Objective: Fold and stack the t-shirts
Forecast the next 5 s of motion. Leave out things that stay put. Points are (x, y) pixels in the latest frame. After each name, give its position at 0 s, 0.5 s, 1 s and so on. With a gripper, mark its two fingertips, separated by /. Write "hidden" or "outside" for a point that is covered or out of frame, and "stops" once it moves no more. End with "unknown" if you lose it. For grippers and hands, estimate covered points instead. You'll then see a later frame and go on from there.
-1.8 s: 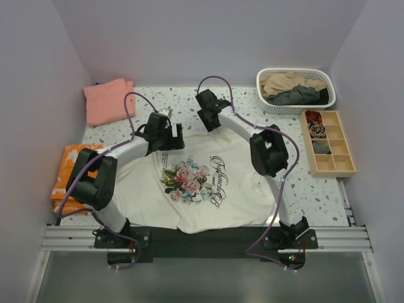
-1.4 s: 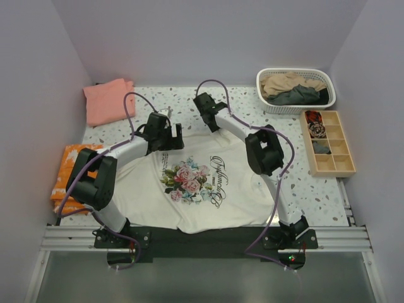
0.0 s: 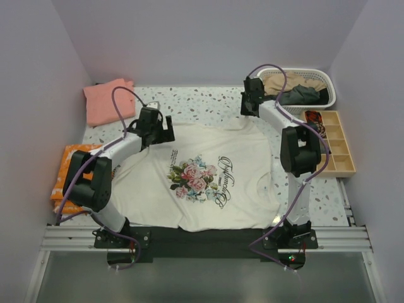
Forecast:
robot's left gripper: (154, 140)/(173, 136) (136, 136)/(155, 130) (143, 134)/(152, 132) (141, 131)/(153, 130) (146, 136)/(155, 136) (149, 134)/(150, 134) (148, 112)/(148, 112) (132, 104)/(132, 104) (134, 110)/(134, 110) (130, 119)/(130, 119) (125, 138)/(125, 138)
robot's right gripper: (246, 111)/(246, 111) (244, 113)/(244, 113) (243, 114)/(243, 114) (242, 115)/(242, 115) (241, 116)/(241, 116) (241, 116)/(241, 116) (246, 115)/(246, 115) (253, 109)/(253, 109) (254, 116)/(254, 116) (255, 150)/(255, 150) (260, 163)/(260, 163)

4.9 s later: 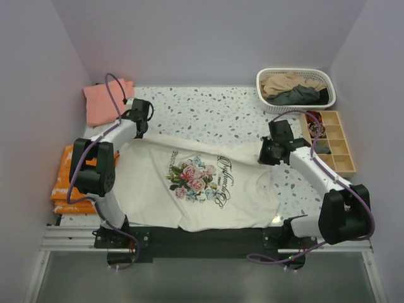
white floral-print t-shirt: (193, 184) (193, 184) (193, 184) (193, 184) (193, 184) (193, 184) (194, 183) (194, 182) (199, 166) (199, 159) (200, 157)
robot's left gripper: (126, 136)/(126, 136) (113, 147)/(132, 144) (134, 136)/(155, 134) (148, 143)/(168, 143) (147, 146)/(167, 145) (147, 145)/(167, 144) (148, 144)/(168, 143) (149, 143)/(169, 143) (156, 133)/(175, 132) (148, 127)/(166, 126) (142, 133)/(161, 130)
robot's right gripper: (260, 161)/(260, 161) (254, 174)/(256, 174) (253, 154)/(263, 156) (245, 157)/(250, 158) (239, 166)/(244, 167) (230, 178)/(234, 178) (234, 170)/(243, 169) (243, 158)/(249, 158) (246, 133)/(253, 134) (248, 127)/(255, 129) (249, 127)/(255, 128)

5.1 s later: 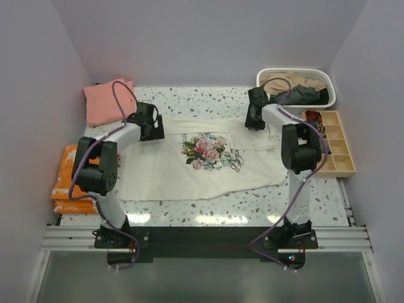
robot's left gripper: (140, 139)/(160, 136) (141, 145)/(159, 139) (144, 136)/(160, 128) (138, 137)/(155, 128) (136, 137)/(152, 128) (140, 125)/(149, 120) (135, 128)/(147, 122) (143, 126)/(143, 126) (120, 123)/(138, 116) (131, 132)/(151, 126) (134, 160)/(153, 153)
robot's right gripper: (251, 127)/(257, 128) (251, 127)/(258, 128) (251, 127)/(257, 129) (251, 127)/(257, 129) (251, 127)/(257, 129) (251, 128)/(257, 129) (251, 128)/(257, 129) (251, 128)/(257, 129) (251, 128)/(257, 129) (255, 130)/(266, 132) (271, 162)/(284, 166)

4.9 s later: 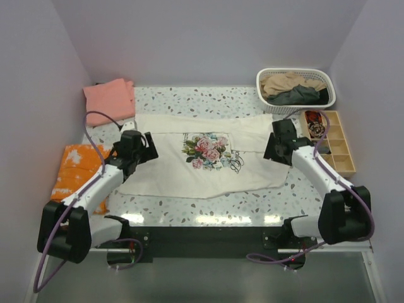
white floral-print t-shirt: (201, 156) (201, 156) (201, 156) (202, 155) (202, 153) (200, 150) (198, 147) stops
robot's left gripper: (134, 157)/(154, 150) (136, 174)/(155, 166) (139, 184)/(158, 176) (139, 181)/(158, 174) (139, 177)/(158, 170) (140, 173)/(160, 167) (141, 171)/(161, 165) (142, 169)/(162, 163) stops
robot's right gripper: (269, 156)/(282, 160) (268, 182)/(280, 189) (260, 191)/(271, 198) (260, 183)/(270, 189) (263, 177)/(263, 177) (254, 156)/(254, 156) (245, 138)/(245, 138) (248, 136)/(257, 137) (245, 158)/(254, 160) (243, 158)/(245, 158) (247, 152)/(247, 152)

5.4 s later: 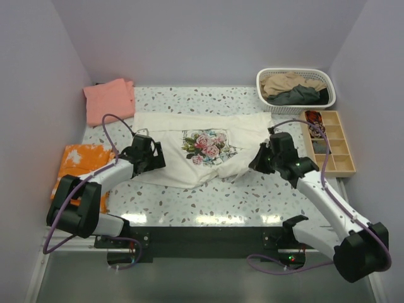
white floral-print t-shirt: (199, 148) (204, 154) (206, 156) stops
robot's left gripper: (144, 168)/(163, 163) (144, 170)/(164, 165) (145, 170)/(164, 166) (145, 169)/(165, 164) (143, 166)/(163, 161) (144, 167)/(164, 162) (144, 167)/(164, 162) (145, 167)/(165, 163) (146, 167)/(166, 163) (146, 166)/(166, 162) (153, 139)/(172, 134)
robot's right gripper: (250, 165)/(250, 165) (268, 194)/(268, 194) (270, 197)/(276, 199) (258, 193)/(264, 194) (256, 206)/(263, 207) (252, 207)/(258, 208) (261, 197)/(261, 197) (244, 195)/(244, 195) (251, 198)/(253, 199) (259, 182)/(269, 185) (247, 147)/(258, 149)

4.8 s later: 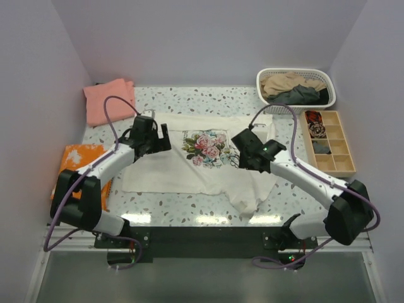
white floral-print t-shirt: (206, 157) (206, 157) (206, 150) stops
robot's left gripper: (151, 150)/(170, 145) (151, 137)/(170, 132) (140, 134)/(157, 127) (141, 134)/(159, 127) (143, 153)/(162, 147) (131, 179)/(150, 168) (126, 189)/(144, 177) (123, 192)/(139, 178) (123, 190)/(140, 176) (129, 185)/(138, 178) (137, 182)/(137, 182)
robot's right gripper: (247, 163)/(258, 164) (248, 140)/(258, 142) (242, 118)/(251, 120) (244, 118)/(254, 119) (261, 149)/(273, 151) (256, 192)/(268, 196) (251, 192)/(263, 196) (246, 190)/(257, 193) (249, 197)/(255, 197) (259, 197)/(259, 197) (261, 197)/(261, 197)

